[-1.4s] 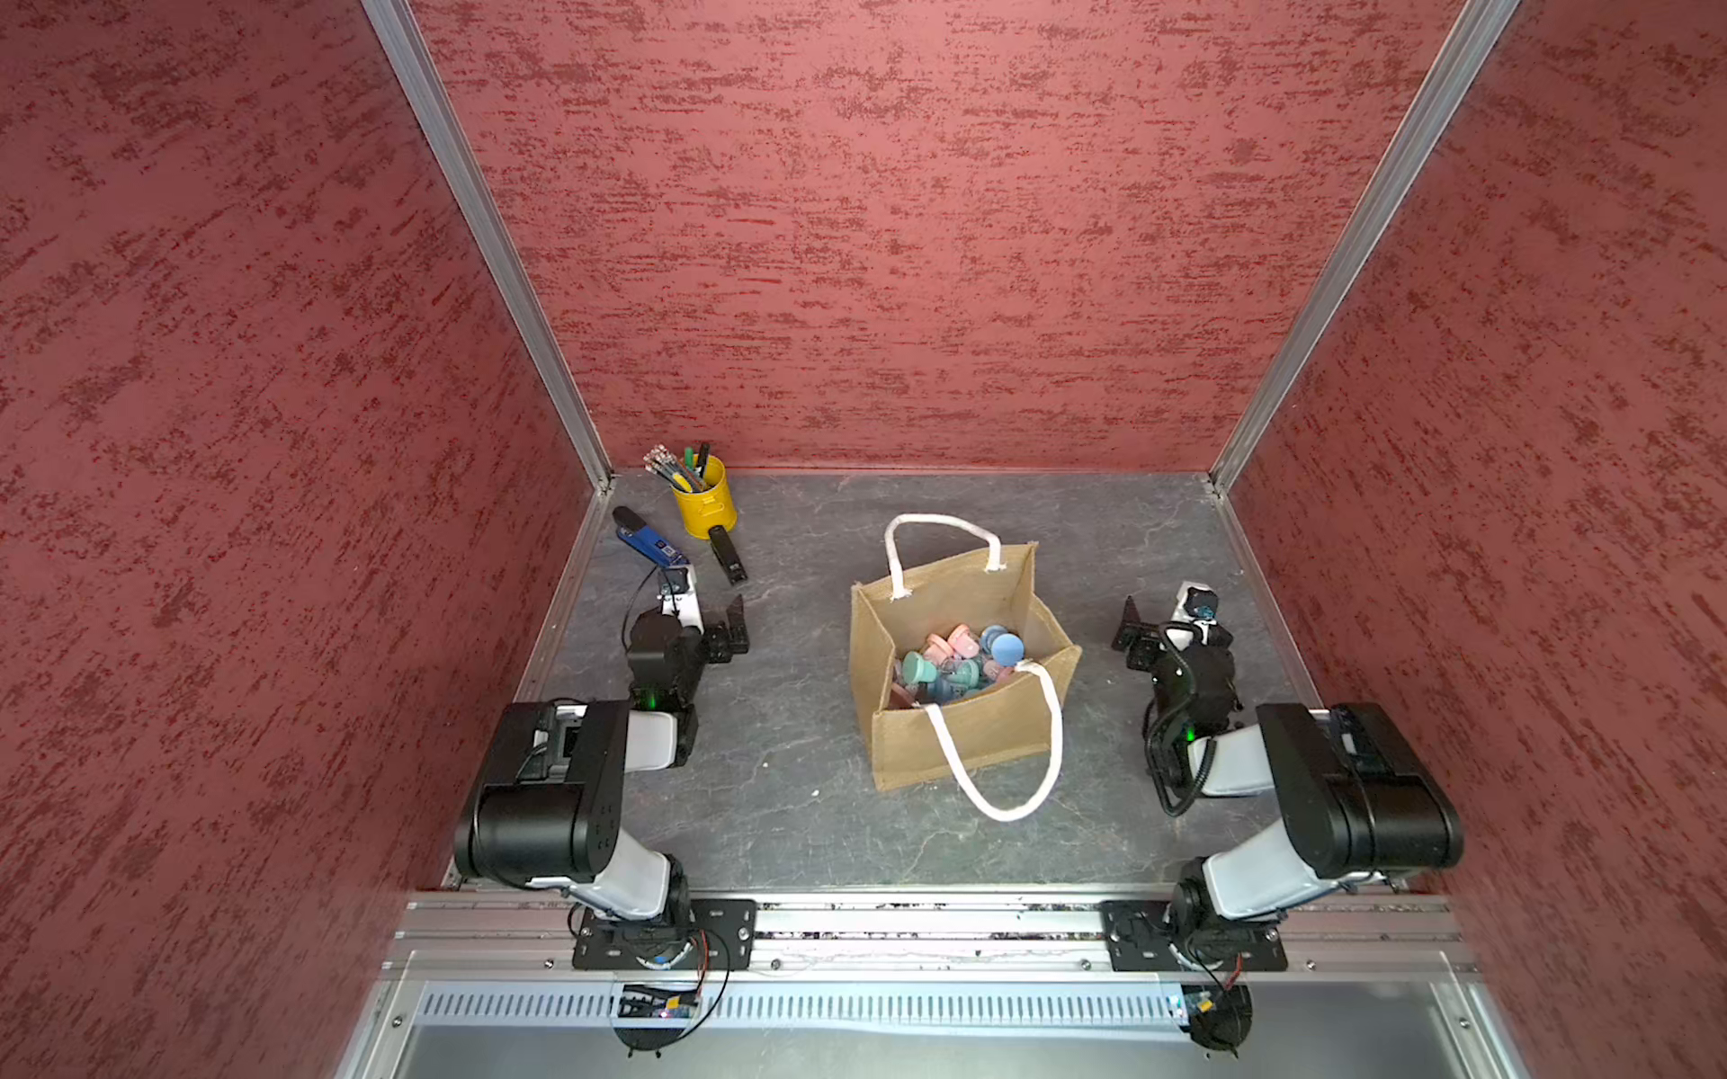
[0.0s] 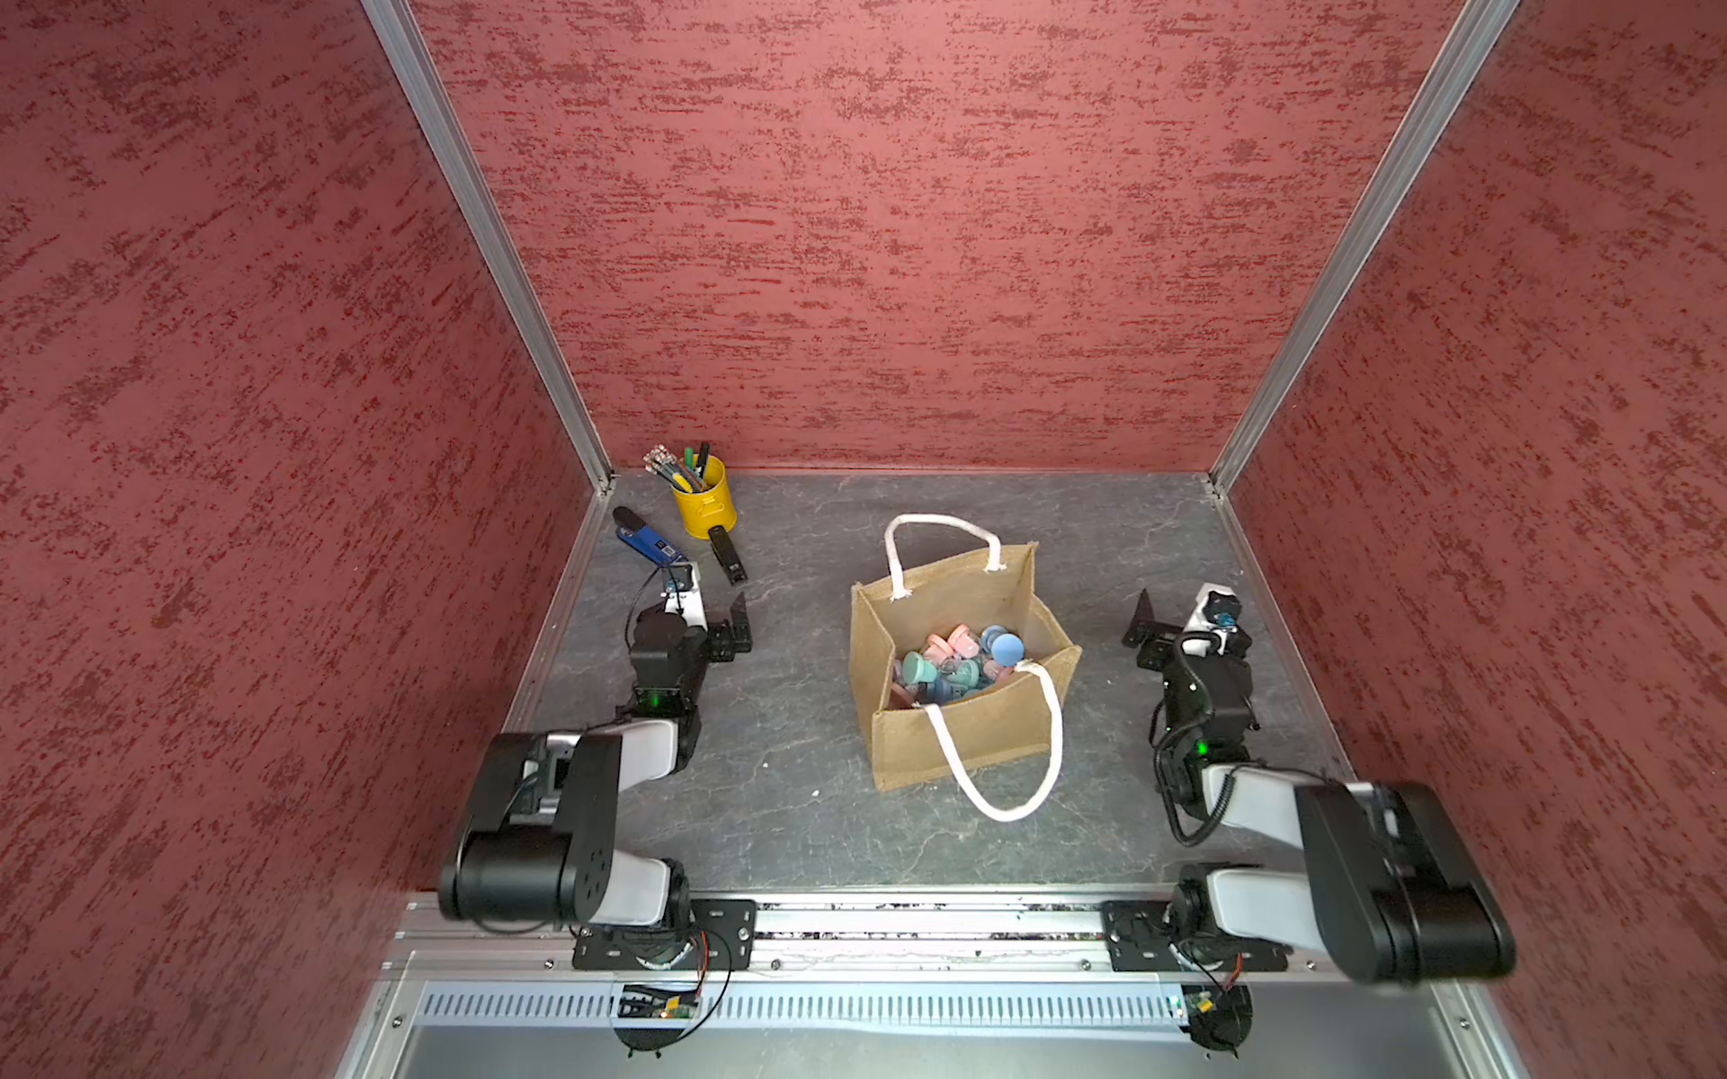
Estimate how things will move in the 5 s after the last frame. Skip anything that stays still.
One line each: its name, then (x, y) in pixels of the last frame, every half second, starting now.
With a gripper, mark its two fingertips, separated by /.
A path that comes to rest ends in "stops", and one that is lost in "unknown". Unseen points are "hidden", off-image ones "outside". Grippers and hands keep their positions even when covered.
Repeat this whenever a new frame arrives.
tan tote bag with white handles: (963, 666) (963, 666) (963, 666) (963, 666) (965, 666) (966, 660) (965, 632) (964, 603) (958, 585) (962, 605) (976, 636)
pink hourglass: (961, 645) (961, 645) (961, 645) (961, 645) (961, 645) (959, 639) (951, 610) (944, 581) (937, 565) (934, 566) hidden
blue hourglass: (1001, 653) (1001, 653) (1001, 653) (1001, 653) (1006, 654) (1007, 651) (997, 627) (986, 603) (973, 590) (968, 597) (977, 611)
pink hourglass: (931, 658) (931, 658) (931, 658) (931, 658) (932, 658) (933, 652) (933, 621) (932, 590) (928, 572) (923, 572) hidden
blue hourglass: (944, 685) (944, 685) (944, 685) (944, 685) (946, 685) (947, 680) (949, 652) (951, 624) (948, 612) (942, 618) hidden
robot's left gripper: (678, 597)/(742, 595) (675, 572)/(737, 546) (751, 573)/(806, 557) (938, 549)/(999, 583) (969, 528)/(1021, 574) (996, 515)/(1037, 563) (1001, 552)/(1010, 562) (972, 524)/(976, 526) (922, 474)/(927, 476) (929, 501)/(934, 503) (950, 542)/(955, 545)
robot's right gripper: (1147, 591)/(1216, 606) (1146, 544)/(1198, 571) (1048, 529)/(1092, 543) (1026, 600)/(1039, 601) (1044, 602)/(1053, 603) (1041, 598)/(1048, 600) (1041, 598)/(1048, 599) (1049, 575)/(1076, 587) (1005, 560)/(1027, 569) (942, 625)/(975, 631) (946, 638)/(990, 643)

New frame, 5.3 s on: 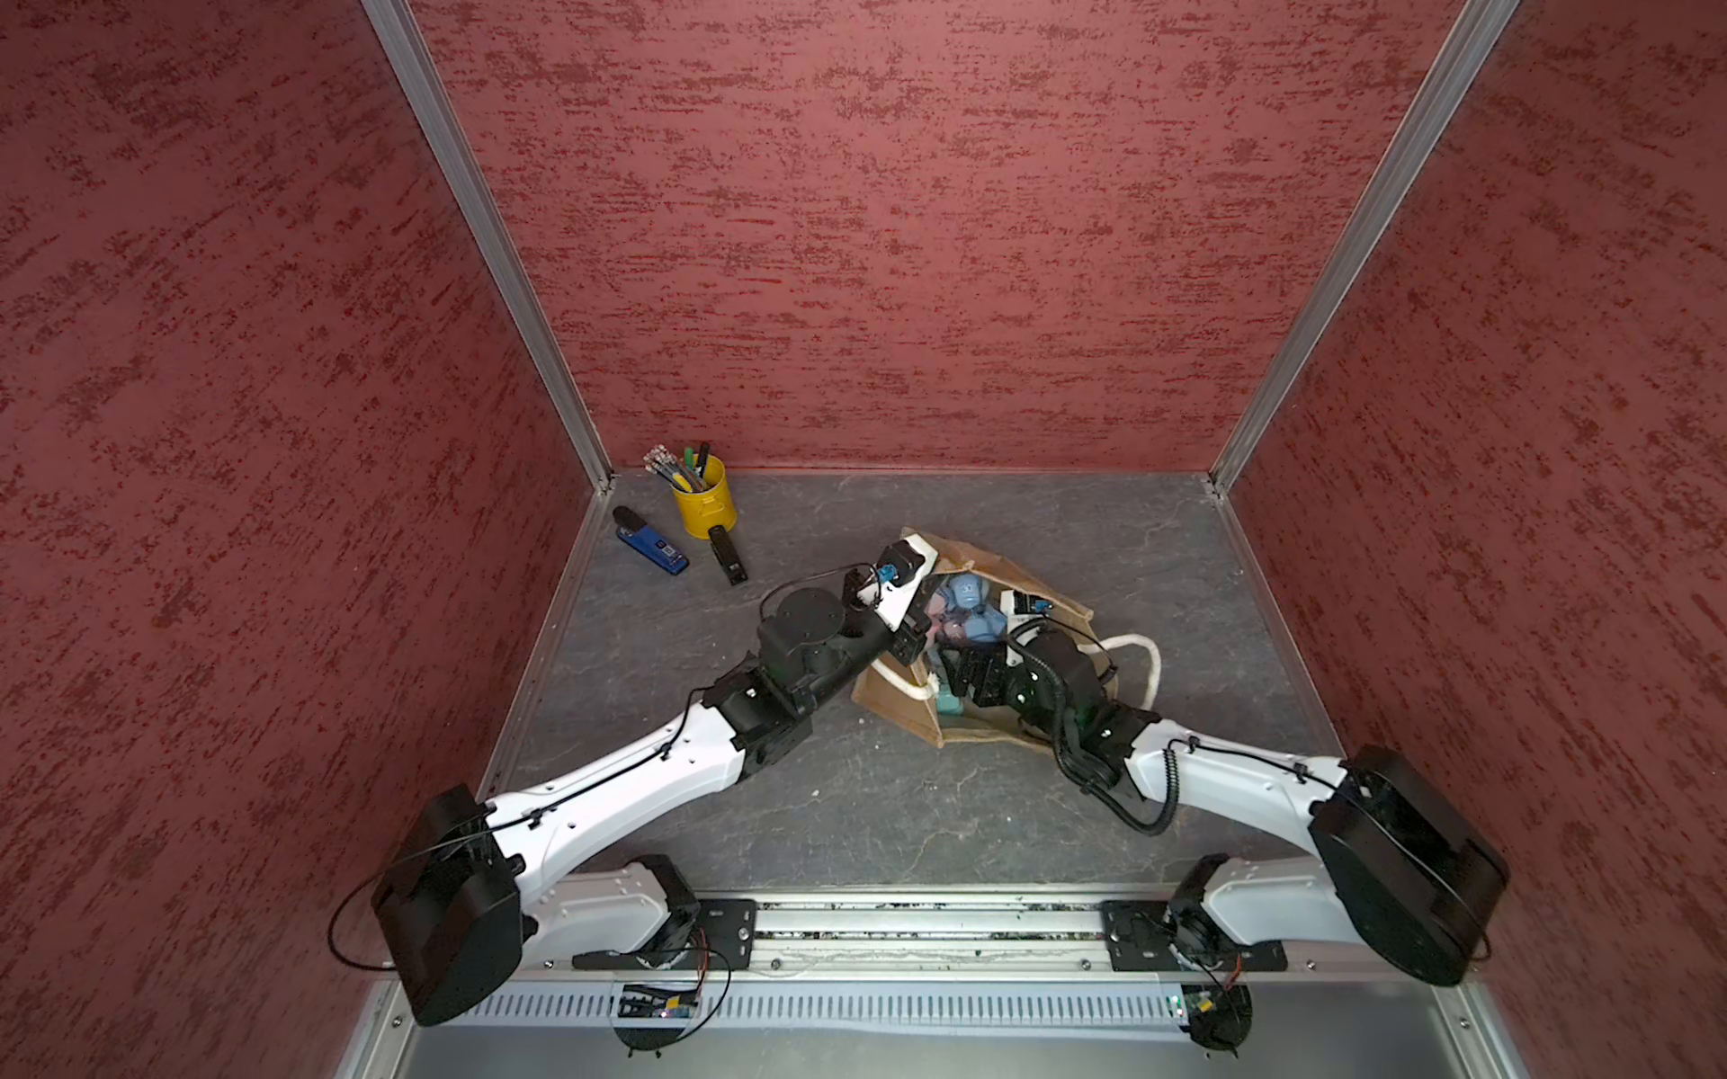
pink hourglass: (953, 626) hidden hidden hidden hidden (965, 641) (998, 612) (1032, 582) (1046, 576) (1028, 582) (1018, 577)
blue hourglass: (982, 626) (973, 631) (963, 637) hidden hidden hidden hidden hidden (944, 623) stops
pink hourglass: (936, 626) hidden hidden hidden hidden (922, 691) (917, 681) (912, 670) stops
blue hourglass: hidden hidden (944, 718) (928, 725) (929, 730) (934, 725) (934, 709) (934, 692) stops
robot's left gripper: (942, 565)/(946, 569) (927, 604)/(931, 609) (935, 611)/(939, 616) (938, 612)/(942, 617) (934, 595)/(939, 598) (895, 548)/(901, 550) (873, 543)/(878, 544) stops
robot's right gripper: (942, 646)/(990, 645) (927, 647)/(963, 637) (917, 653)/(955, 643) (907, 631)/(934, 630) (903, 639)/(924, 635) (933, 630)/(954, 622) (1005, 544)/(1028, 541) (1088, 469)/(1112, 477) (1035, 558)/(1057, 560) (1014, 556)/(1035, 555) (997, 557)/(1034, 556)

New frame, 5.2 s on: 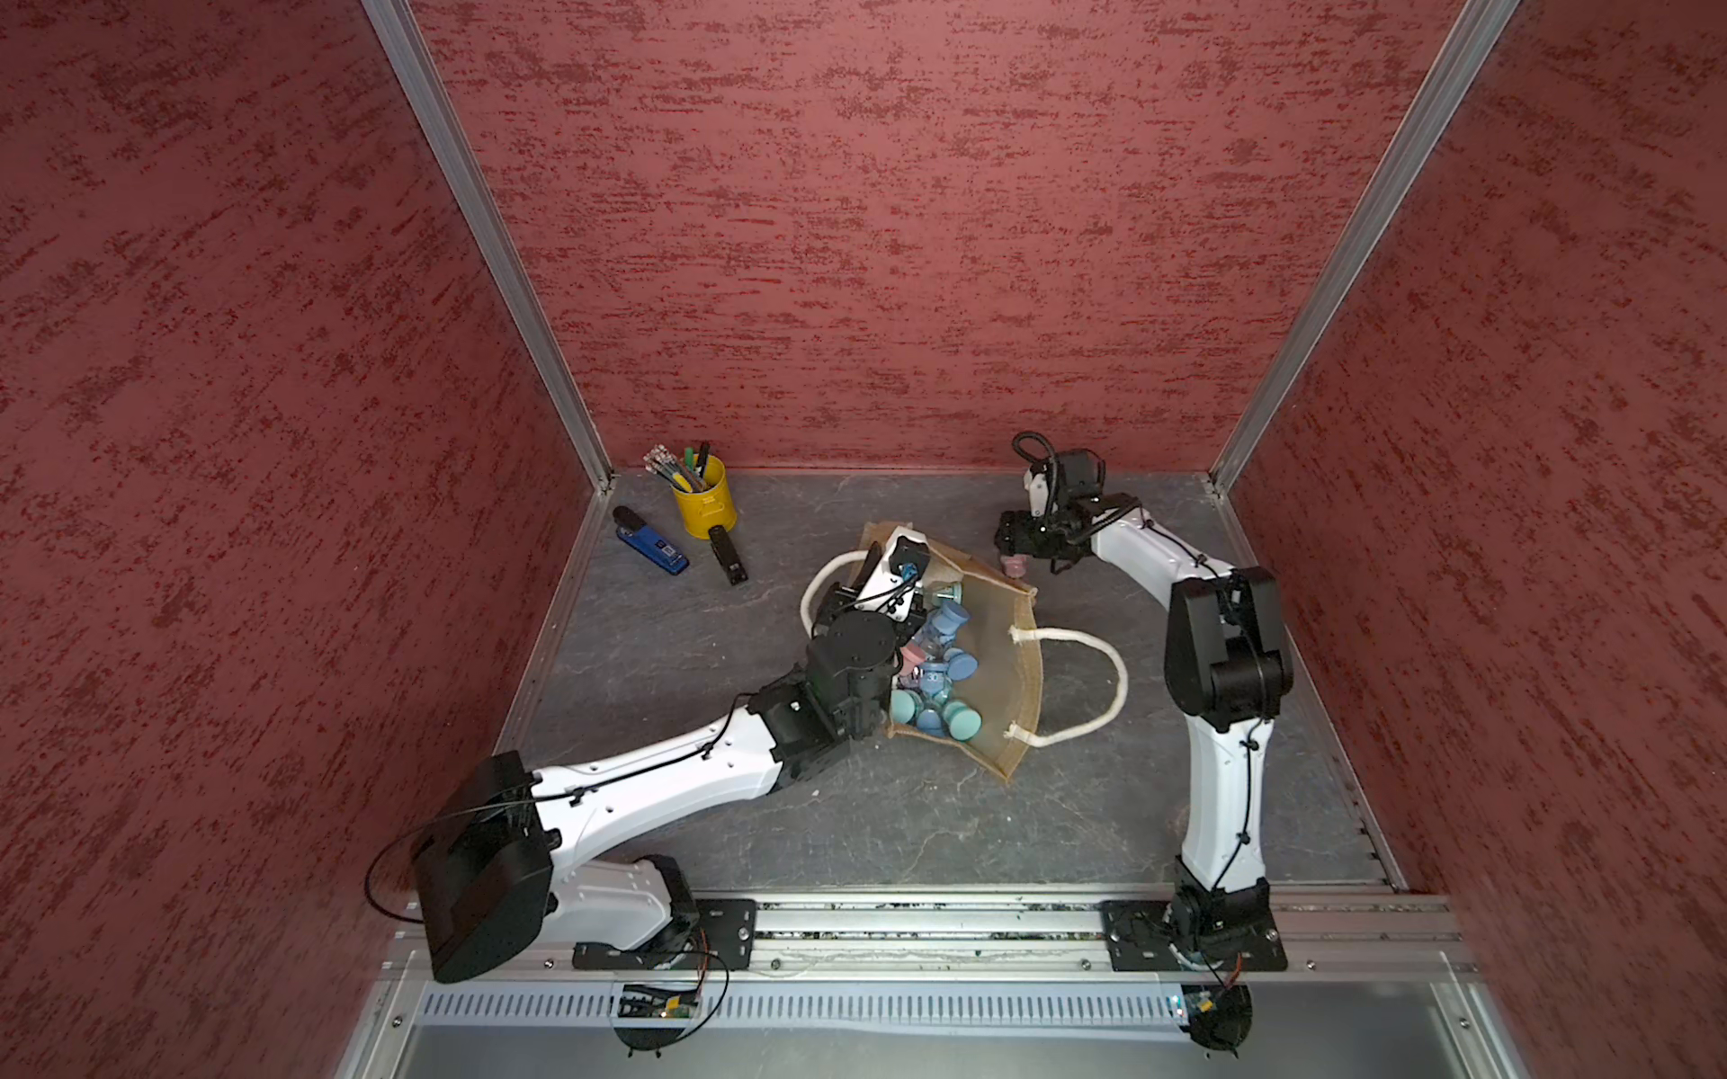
blue hourglass: (944, 623) (944, 623) (944, 623) (949, 622) (953, 620) hidden hidden (976, 625) (1045, 593) (1075, 563) (1087, 569)
robot's left gripper: (877, 544)/(882, 546) (879, 545)/(884, 547) (880, 545)/(886, 547) (895, 558)/(901, 560) (929, 582)/(934, 585) (932, 588)/(937, 591) (921, 575)/(927, 578) (911, 565)/(917, 568) stops
robot's right gripper: (1000, 537)/(1040, 539) (1035, 521)/(1071, 518) (943, 670)/(969, 655) (943, 653)/(988, 656) (936, 627)/(971, 645) (937, 606)/(956, 612) (923, 609)/(940, 606) (956, 621)/(971, 609) (1059, 568)/(1076, 561) (1102, 517)/(1119, 525) (1084, 547)/(1104, 552)

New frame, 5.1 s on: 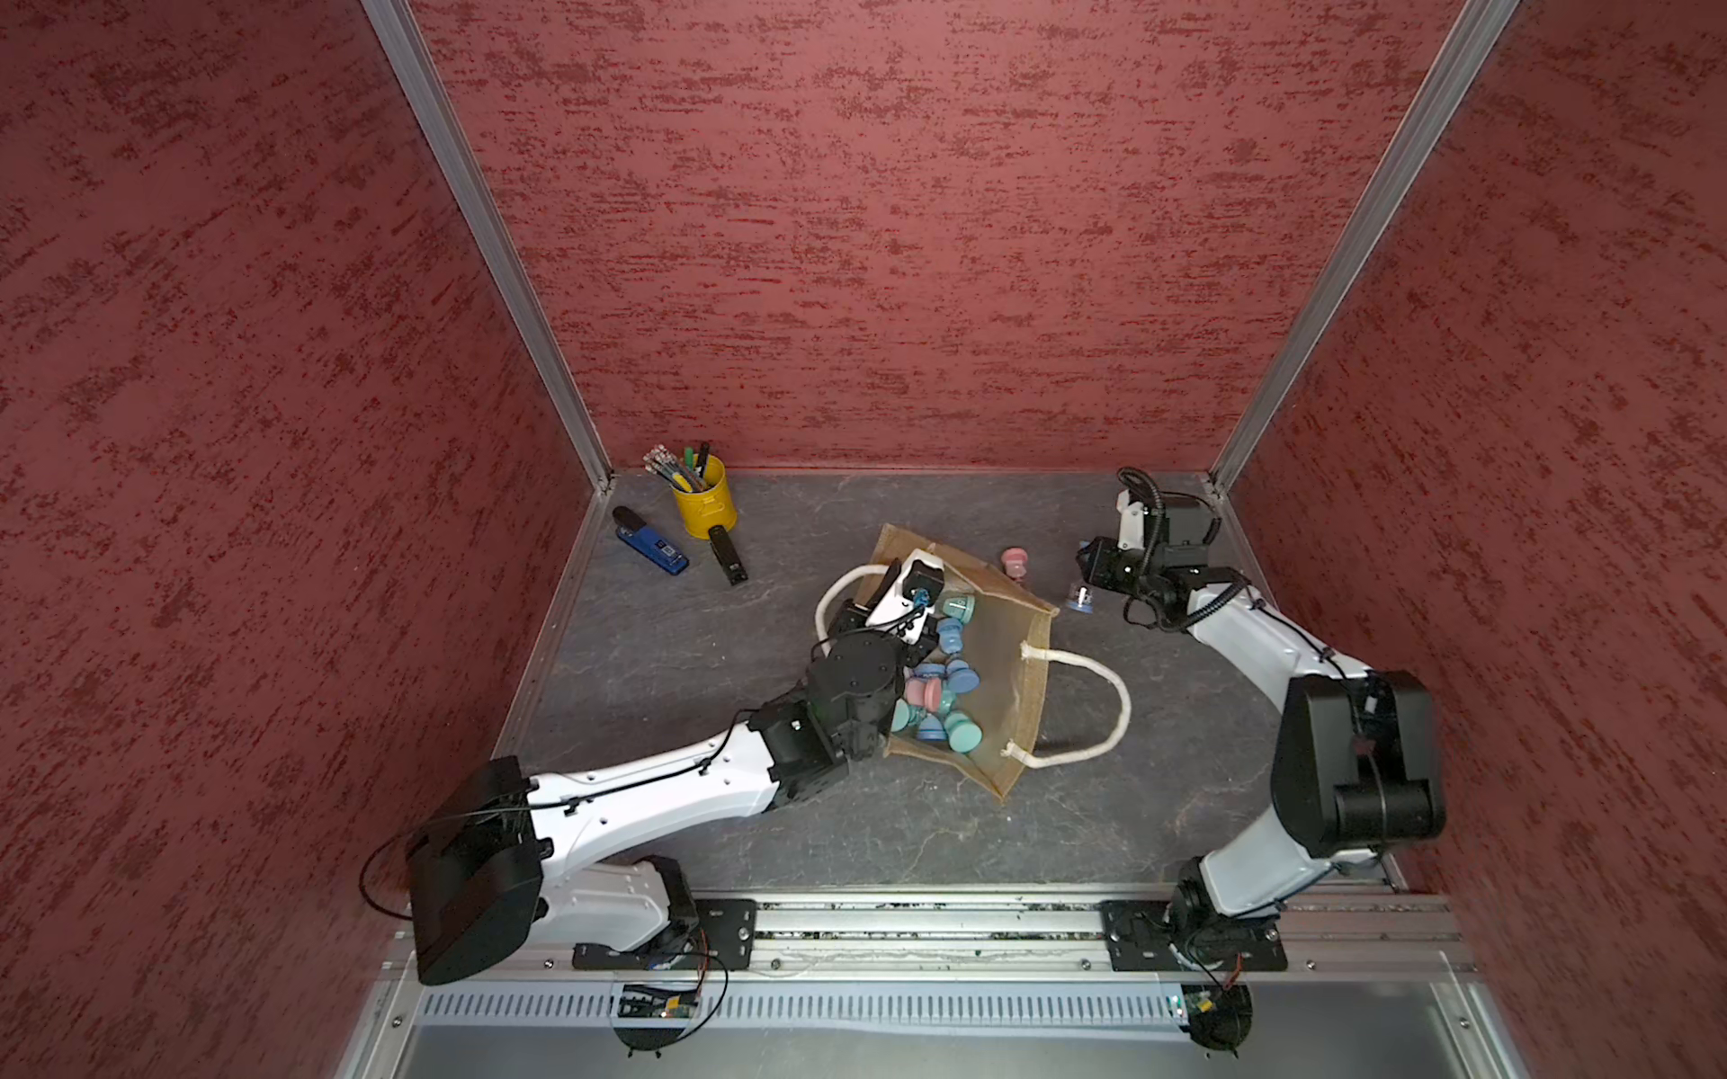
tan tote bag with white handles: (961, 661) (961, 661) (961, 661) (961, 661) (961, 661) (962, 661) (965, 662) (968, 663) (955, 659) (940, 655) (924, 650)
pink hourglass: (920, 691) (920, 691) (920, 691) (920, 691) (920, 691) (920, 691) hidden hidden hidden (920, 685) (942, 664)
blue hourglass: (950, 674) (950, 674) (950, 674) (950, 674) (950, 674) (950, 674) hidden hidden hidden (901, 709) (906, 688)
robot's left gripper: (899, 561)/(904, 564) (897, 560)/(903, 562) (896, 559)/(901, 562) (895, 559)/(901, 561) (896, 560)/(902, 562) (900, 560)/(905, 562) (915, 563)/(920, 565) (926, 592)/(931, 595) (926, 609)/(930, 612) (900, 579)/(906, 580) (861, 553)/(867, 553)
robot's right gripper: (1080, 555)/(1100, 560) (1054, 569)/(1073, 572) (1041, 553)/(1065, 556) (1061, 523)/(1089, 532) (1026, 575)/(1044, 559) (931, 685)/(954, 667) (922, 699)/(959, 685) (905, 707)/(945, 692) (888, 690)/(911, 682) (891, 695)/(912, 685) (937, 692)/(956, 679)

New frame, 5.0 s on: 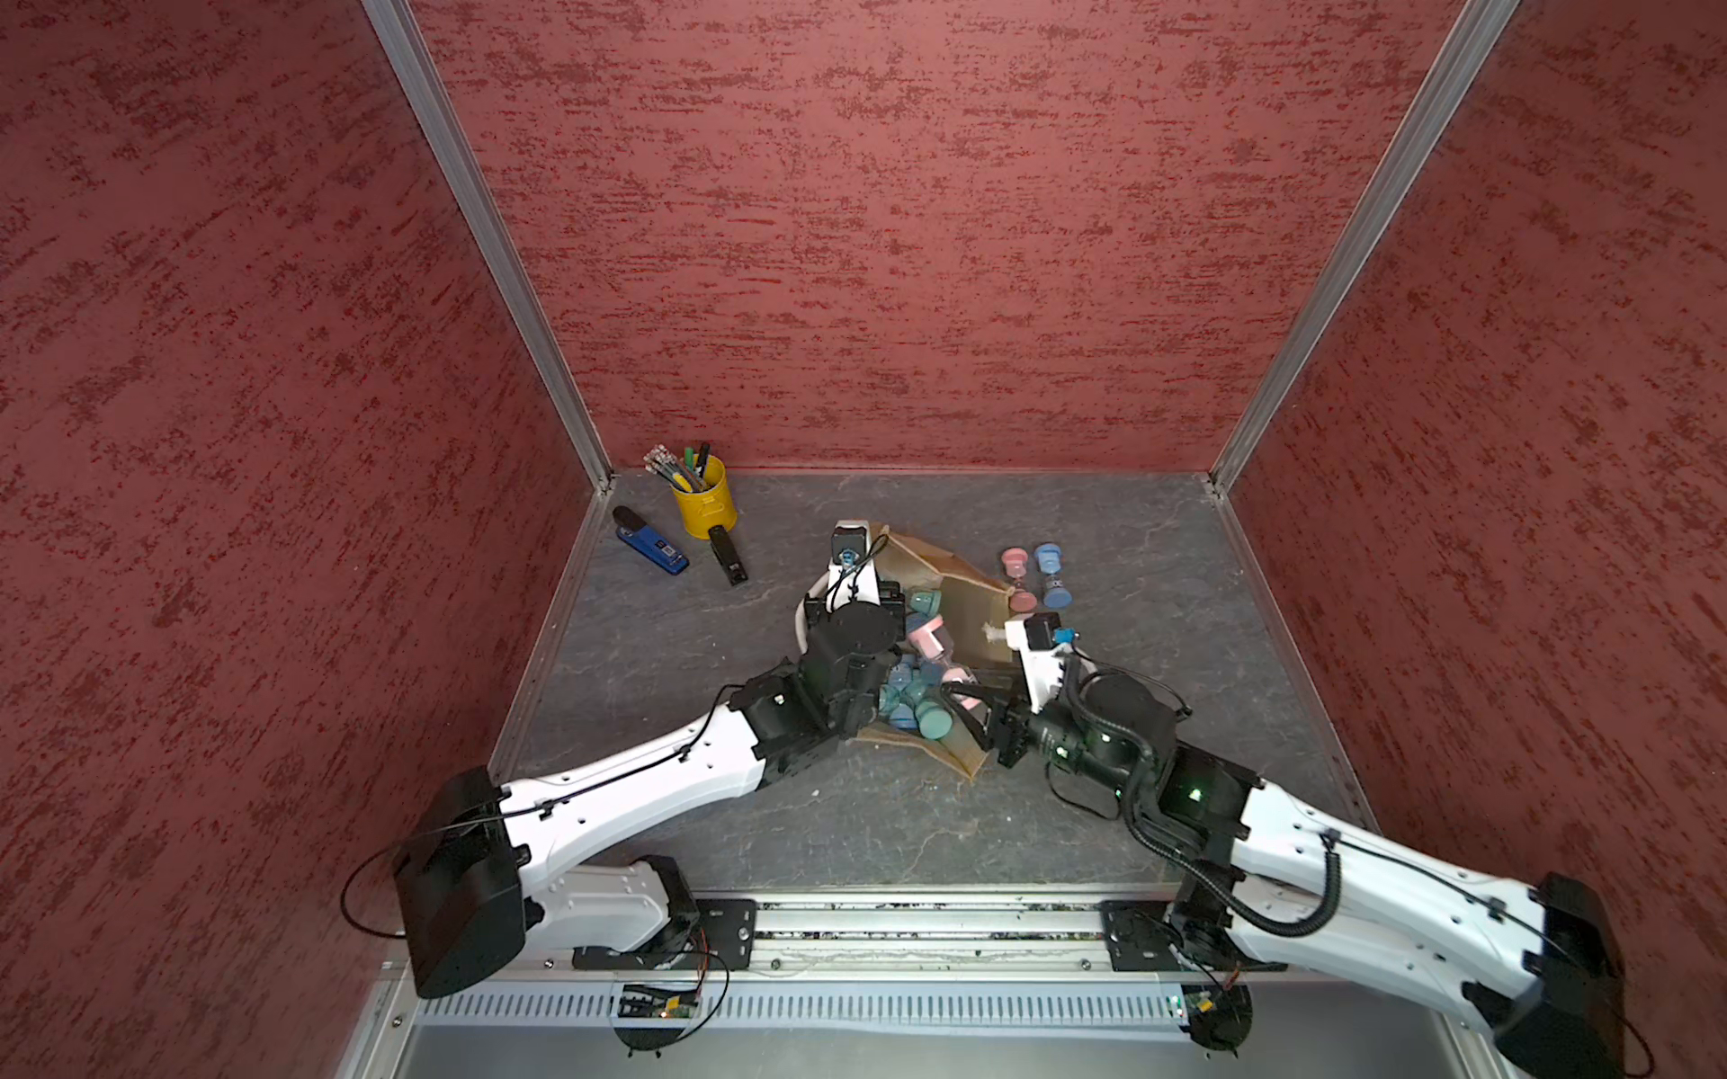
pink hourglass: (944, 661) (1036, 575) (1092, 537) (1098, 566) (1087, 572) stops
robot's left gripper: (860, 552)/(866, 552) (848, 556)/(853, 555) (835, 565)/(840, 565) (843, 572)/(848, 572) (840, 573)/(845, 573) (843, 572)/(848, 572) (856, 573)/(861, 574) (858, 577)/(863, 578) (863, 595)/(868, 596) (871, 611)/(876, 613) (867, 611)/(871, 613)
robot's right gripper: (942, 692)/(960, 679) (1024, 599)/(1044, 596) (1084, 546)/(1101, 556) (1089, 573)/(1107, 584) (1081, 578)/(1099, 588) (1079, 575)/(1105, 589) (1097, 543)/(1119, 552) (890, 685)/(914, 667) (889, 723)/(922, 704) (891, 711)/(938, 701) (874, 697)/(903, 694)

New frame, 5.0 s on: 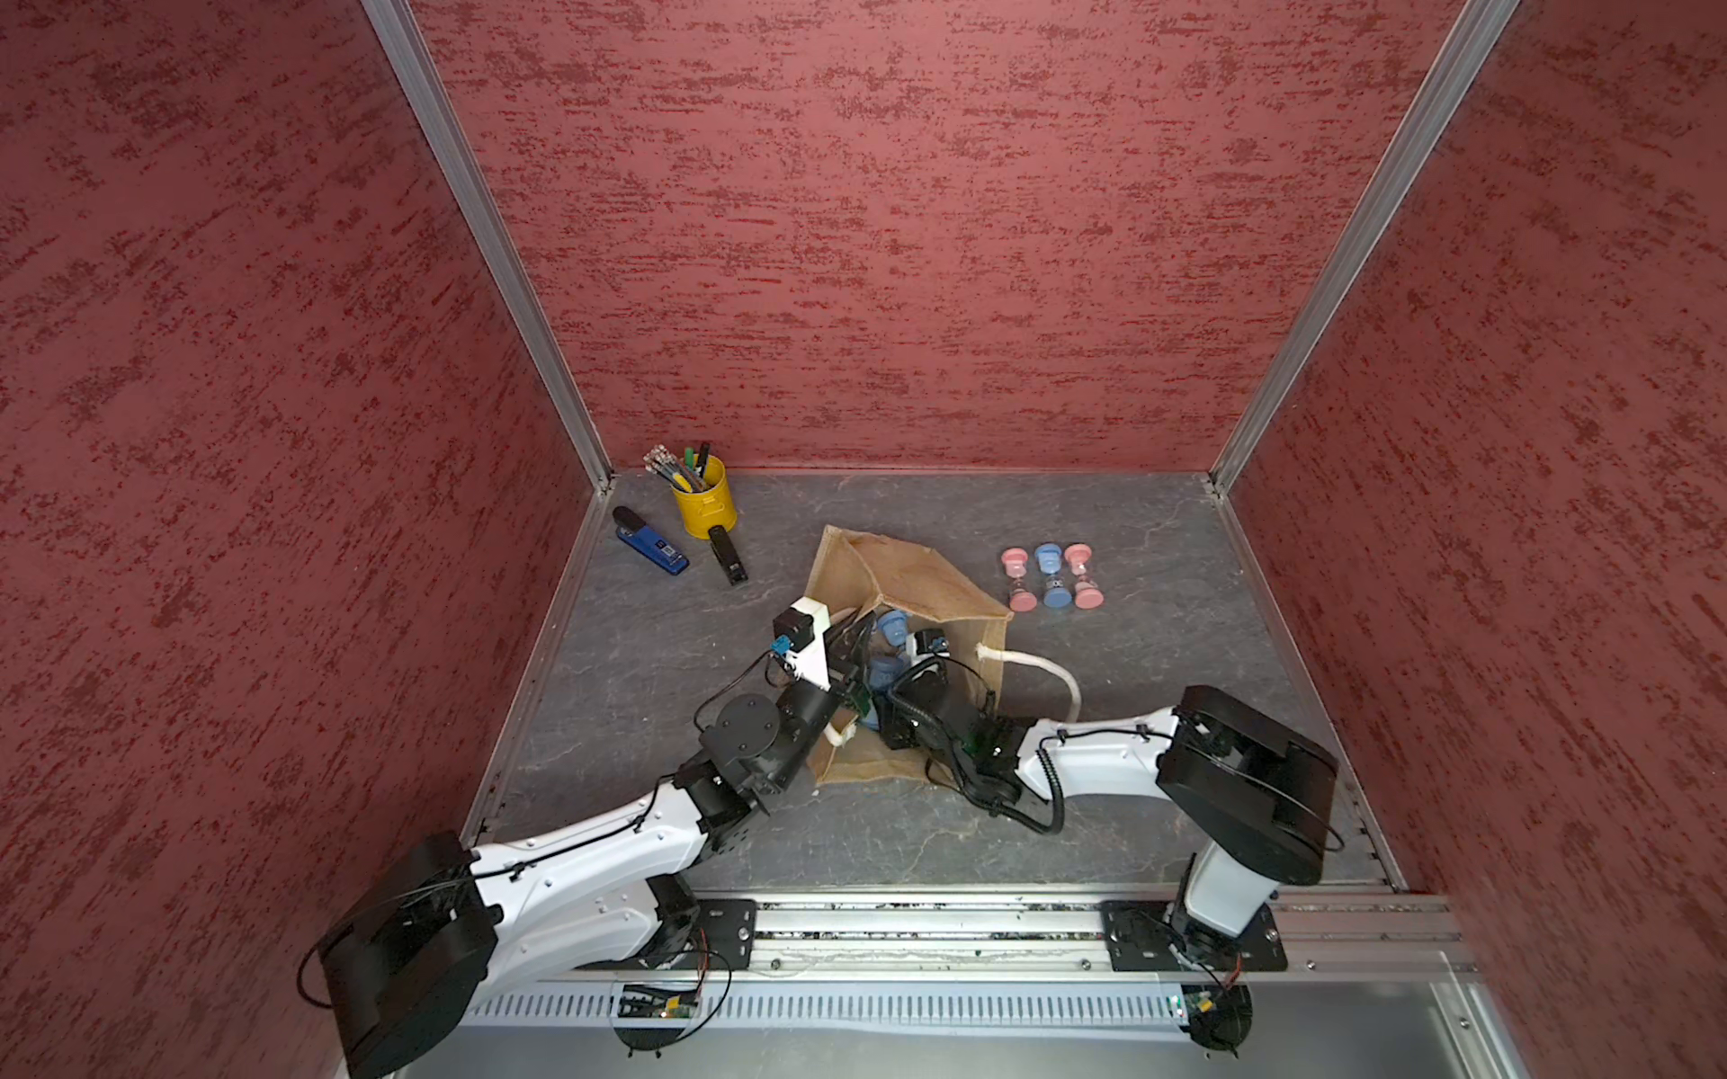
blue hourglass: (888, 674) (880, 669) (877, 688) (875, 690) (874, 686) (936, 652) (1057, 596) (1105, 575) stops
robot's left gripper: (867, 611)/(871, 613) (860, 610)/(865, 612) (861, 611)/(866, 613) (867, 615)/(871, 617) (849, 597)/(854, 597) (831, 588)/(836, 588) stops
robot's right gripper: (875, 697)/(903, 694) (859, 693)/(872, 690) (855, 676)/(887, 674) (843, 660)/(869, 662) (848, 667)/(870, 662) (884, 648)/(907, 637) (1076, 543)/(1100, 548) (1100, 555)/(1123, 564) (1117, 553)/(1140, 560) (1096, 549)/(1131, 558) (1095, 520)/(1127, 532)

